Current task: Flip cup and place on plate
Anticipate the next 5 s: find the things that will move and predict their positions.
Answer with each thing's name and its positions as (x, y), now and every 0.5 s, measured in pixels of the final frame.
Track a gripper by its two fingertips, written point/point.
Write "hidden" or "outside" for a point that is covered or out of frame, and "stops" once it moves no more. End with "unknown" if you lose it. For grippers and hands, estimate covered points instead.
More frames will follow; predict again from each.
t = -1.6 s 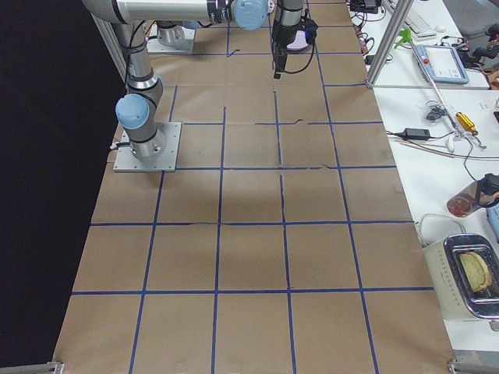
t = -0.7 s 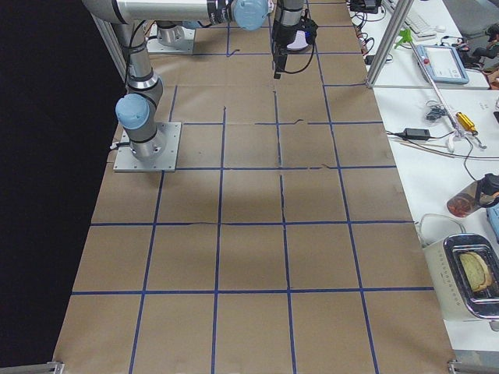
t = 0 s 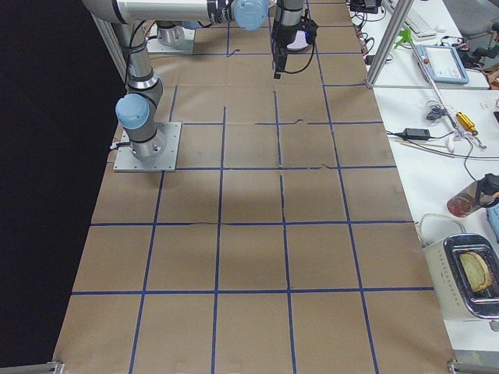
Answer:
right gripper: outside outside outside outside outside (297, 25)/(296, 19) (297, 29)/(296, 22) (297, 33)/(296, 27) (296, 38)/(296, 31) (296, 40)/(296, 31) (296, 34)/(295, 25)

